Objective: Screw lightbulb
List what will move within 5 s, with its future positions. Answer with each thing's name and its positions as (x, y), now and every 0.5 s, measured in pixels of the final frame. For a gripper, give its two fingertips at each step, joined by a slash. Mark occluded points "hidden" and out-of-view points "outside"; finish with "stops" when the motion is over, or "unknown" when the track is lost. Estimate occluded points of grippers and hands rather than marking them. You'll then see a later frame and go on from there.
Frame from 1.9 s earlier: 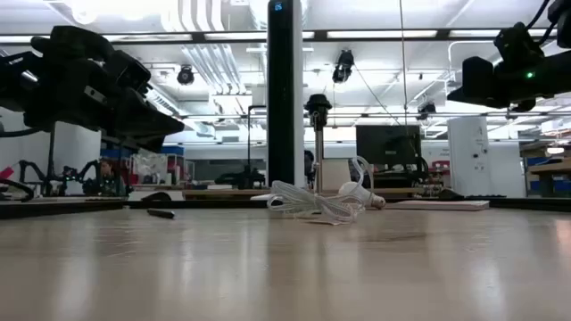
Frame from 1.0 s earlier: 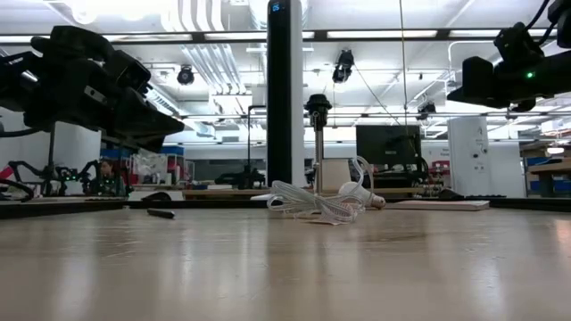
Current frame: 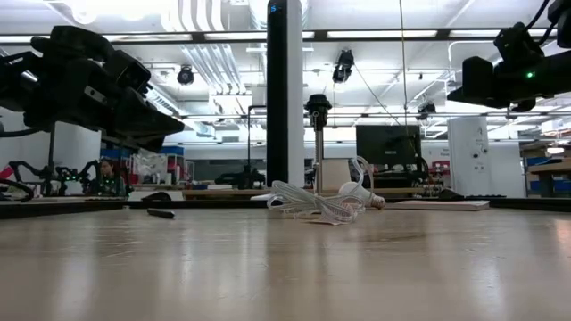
metal lamp stand with black socket: (319, 157) (319, 157) (319, 157) (319, 157) (319, 157) (319, 157) (319, 157) (319, 157) (317, 157) (308, 157) (299, 157)
bundled white power cord: (319, 202) (319, 202) (319, 202) (319, 202) (319, 202) (319, 202) (319, 202) (319, 202) (317, 202) (308, 202) (300, 202)
robot's left gripper: (183, 128)/(183, 128) (183, 128)/(183, 128) (185, 120)/(185, 120) (180, 23)/(180, 23) outside (231, 21)/(231, 21) (275, 86)/(275, 86) (295, 123)/(295, 123) (284, 142)/(284, 142) (269, 163)/(269, 163) (256, 147)/(256, 147)
robot's right gripper: (448, 97)/(453, 98) (449, 97)/(452, 98) (448, 97)/(453, 98) (441, 92)/(444, 94) (435, 71)/(436, 74) (407, 86)/(409, 88) (386, 100)/(388, 101) (380, 121)/(381, 120) (373, 152)/(375, 150) (366, 182)/(367, 182) (332, 189)/(332, 189)

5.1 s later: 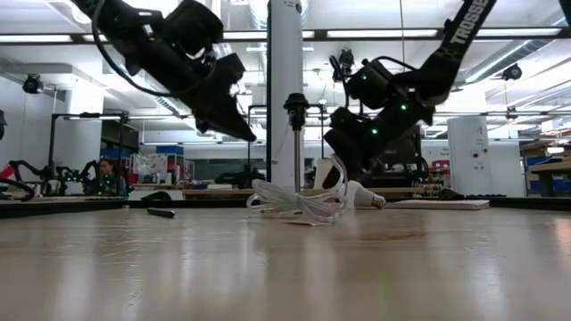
white light bulb: (360, 195) (360, 195) (360, 195) (373, 194) (411, 194) (403, 194) (393, 194) (393, 194) (391, 194) (397, 194) (406, 195)
bundled white power cord: (298, 202) (298, 202) (298, 202) (298, 202) (298, 202) (298, 202) (294, 202) (299, 202) (286, 202) (280, 202) (276, 202)
robot's left gripper: (256, 141)/(256, 141) (272, 109)/(272, 109) (273, 108)/(273, 108) (285, 85)/(285, 85) (352, 109)/(356, 105) (384, 156)/(389, 161) (371, 184)/(374, 189) (373, 176)/(374, 183) (368, 195)/(367, 200) (380, 188)/(377, 193) (382, 204)/(379, 209)
robot's right gripper: (324, 186)/(324, 186) (357, 156)/(357, 156) (359, 187)/(359, 187) (356, 200)/(356, 200) (396, 160)/(396, 160) (444, 174)/(444, 174) (417, 197)/(417, 197) (394, 202)/(394, 202) (379, 199)/(379, 199) (378, 198)/(378, 198) (377, 194)/(377, 194)

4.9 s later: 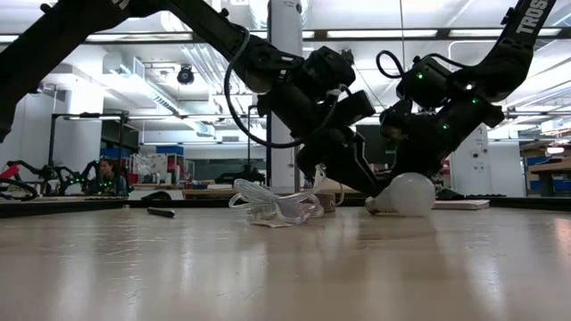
white light bulb: (403, 195) (415, 194) (436, 193) (436, 194) (435, 194) (434, 194) (437, 194) (440, 194) (439, 194) (440, 194) (449, 194)
robot's left gripper: (381, 197)/(378, 201) (386, 199)/(384, 202) (397, 182)/(400, 188) (404, 175)/(407, 181) (407, 179)/(410, 186) (406, 186)/(407, 194) (407, 193)/(408, 201) (413, 189)/(413, 196) (412, 187)/(413, 193) (410, 194)/(411, 200) (416, 207)/(417, 212)
robot's right gripper: (378, 196)/(378, 196) (374, 186)/(374, 186) (413, 187)/(413, 187) (411, 164)/(411, 164) (453, 183)/(453, 183) (412, 211)/(412, 211) (397, 211)/(397, 211) (436, 189)/(436, 189) (426, 206)/(426, 206) (410, 215)/(410, 215) (405, 212)/(405, 212)

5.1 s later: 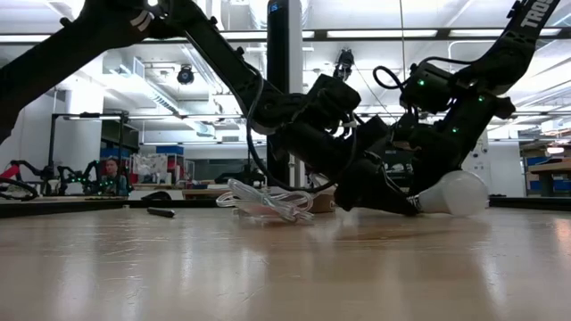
white light bulb: (451, 194) (463, 194) (467, 194) (467, 194) (468, 194) (468, 194) (450, 194) (452, 194) (457, 185) (455, 155) (431, 64)
robot's left gripper: (417, 207)/(418, 212) (425, 201)/(427, 206) (427, 202)/(429, 206) (427, 203)/(430, 206) (427, 204)/(431, 207) (428, 204)/(432, 207) (420, 217)/(423, 219) (418, 212)/(419, 213) (421, 211)/(421, 212) (425, 170)/(426, 170) (408, 84)/(411, 82)
robot's right gripper: (405, 212)/(405, 212) (405, 212)/(405, 212) (434, 194)/(434, 194) (463, 158)/(463, 158) (519, 182)/(519, 182) (515, 180)/(515, 180) (487, 196)/(487, 196) (481, 196)/(481, 196) (476, 194)/(476, 194) (478, 167)/(478, 167) (456, 125)/(456, 125)

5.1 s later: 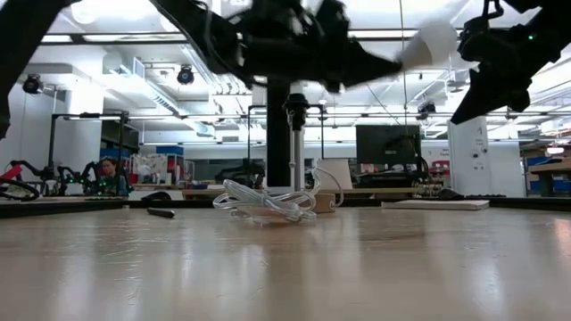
white light bulb: (426, 46) hidden hidden hidden hidden hidden (332, 2) (321, 23) (307, 51) (295, 73) (295, 75)
robot's left gripper: (397, 68)/(400, 65) outside outside outside outside outside (326, 28)/(331, 23) (284, 37)/(289, 35) (272, 34)/(272, 34) (278, 43)/(278, 43) (287, 54)/(287, 54)
robot's right gripper: (454, 123)/(454, 123) (398, 36)/(398, 36) outside outside outside outside outside (305, 54)/(306, 62) (287, 73)/(288, 79) (286, 82)/(287, 88) (285, 90)/(287, 97)

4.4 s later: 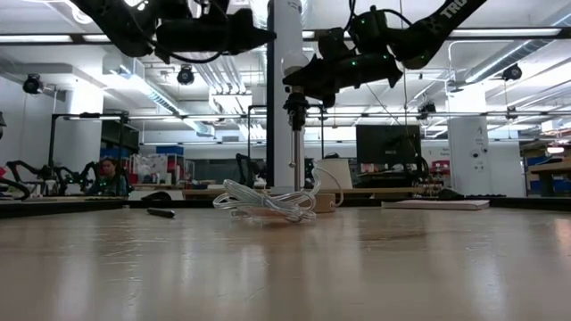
robot's left gripper: (276, 36)/(276, 36) (287, 53)/(287, 53) (288, 54)/(288, 54) (291, 49)/(291, 49) (293, 51)/(293, 51) (293, 52)/(293, 52) (293, 51)/(293, 51) (286, 59)/(286, 59) (286, 63)/(286, 63) (285, 65)/(285, 65) (285, 73)/(285, 73)
robot's right gripper: (286, 81)/(287, 87) (285, 88)/(286, 94) (286, 93)/(287, 100) (290, 84)/(291, 92) (292, 86)/(293, 96) (303, 80)/(304, 91) (319, 68)/(322, 76) (320, 78)/(322, 80) (317, 73)/(318, 73) stops

